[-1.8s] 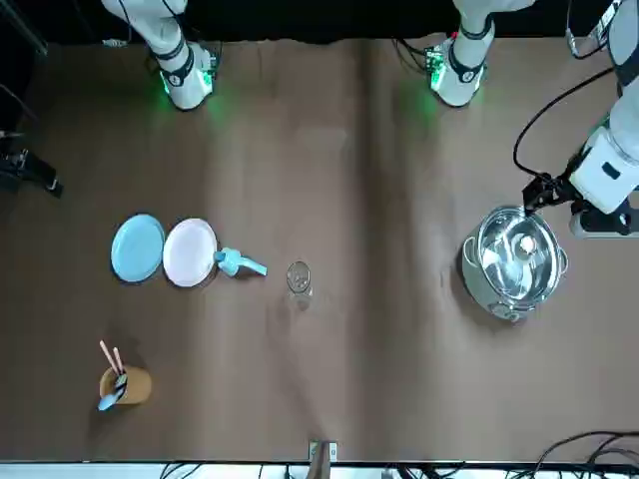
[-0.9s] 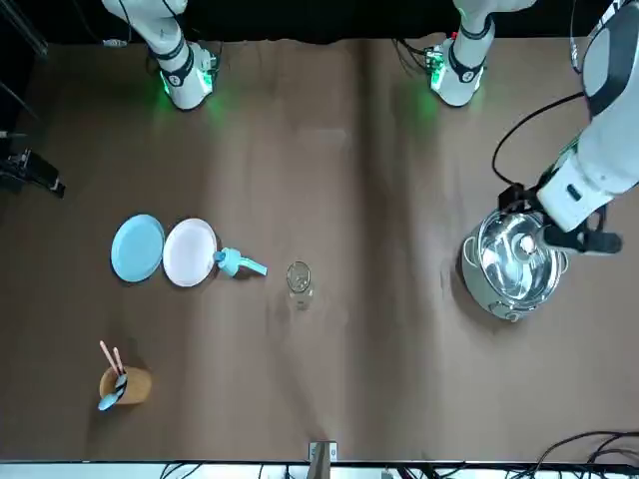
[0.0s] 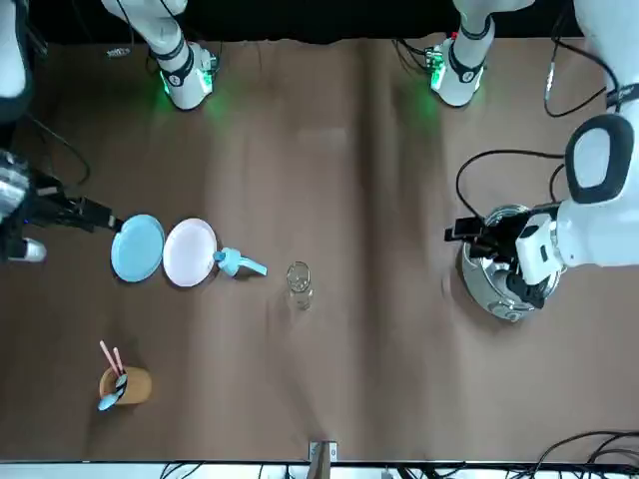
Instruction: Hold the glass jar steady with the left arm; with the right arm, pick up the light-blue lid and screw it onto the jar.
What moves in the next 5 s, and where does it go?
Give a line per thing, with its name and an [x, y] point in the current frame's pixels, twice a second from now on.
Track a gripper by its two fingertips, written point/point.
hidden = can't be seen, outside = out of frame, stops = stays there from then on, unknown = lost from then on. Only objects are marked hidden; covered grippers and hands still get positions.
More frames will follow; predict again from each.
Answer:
left gripper: [122, 226]/[119, 231] [156, 247]/[153, 250] [187, 252]/[184, 255] [206, 254]/[204, 257] [221, 254]/[220, 257] [226, 254]/[225, 257] [233, 254]/[231, 258] [236, 255]/[233, 258] [238, 256]/[235, 259] [237, 258]/[234, 261] [231, 263]/[229, 267]
right gripper: [445, 236]/[467, 267] [418, 262]/[431, 295] [378, 264]/[378, 306] [352, 264]/[348, 307] [341, 267]/[339, 309] [335, 271]/[334, 312] [324, 271]/[324, 311] [314, 271]/[314, 310] [304, 271]/[306, 308] [296, 271]/[298, 305] [292, 268]/[292, 301]

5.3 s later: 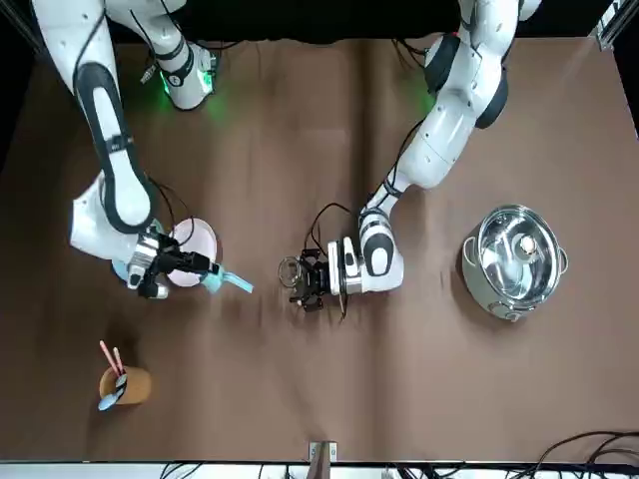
light-blue lid with handle: [222, 278] [206, 270] [211, 264] [227, 258] [245, 252] [260, 245] [273, 242] [280, 242] hidden hidden hidden
left gripper: [219, 268]/[218, 272] [204, 259]/[203, 264] [210, 252]/[207, 258] [228, 245]/[219, 254] [246, 238]/[230, 250] [261, 230]/[244, 245] [277, 230]/[258, 241] [285, 235]/[265, 242] [292, 245]/[272, 250] [298, 254]/[278, 257] [300, 259]/[280, 262]

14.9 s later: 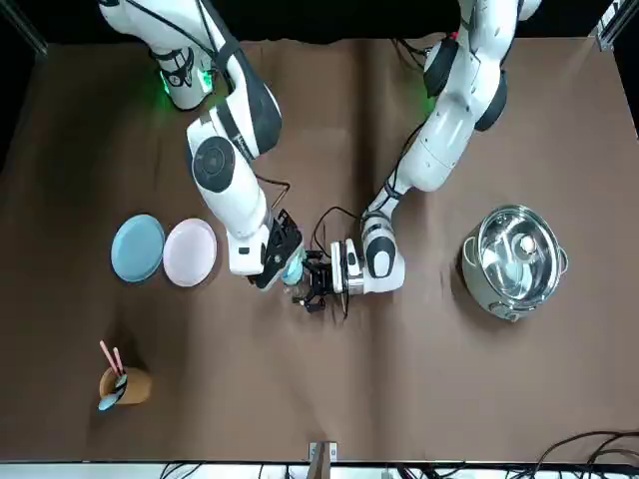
left gripper: [299, 252]/[282, 265] [297, 251]/[282, 267] [297, 253]/[283, 269] [297, 253]/[283, 269] [298, 253]/[284, 269] [300, 253]/[284, 269] [301, 254]/[286, 269] [301, 255]/[288, 269] [301, 255]/[290, 269] [302, 257]/[293, 269] [303, 260]/[296, 268]

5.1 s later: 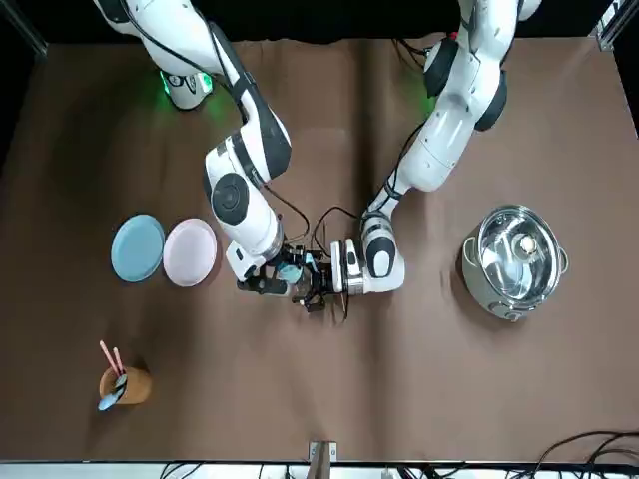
left gripper: [303, 260]/[297, 267] [301, 266]/[297, 262] [299, 271]/[298, 260] [295, 278]/[297, 258] [289, 284]/[291, 252] [284, 288]/[284, 248] [277, 293]/[275, 250] [269, 300]/[264, 257] [258, 308]/[251, 266] [227, 317]/[222, 281] [202, 315]/[198, 286]

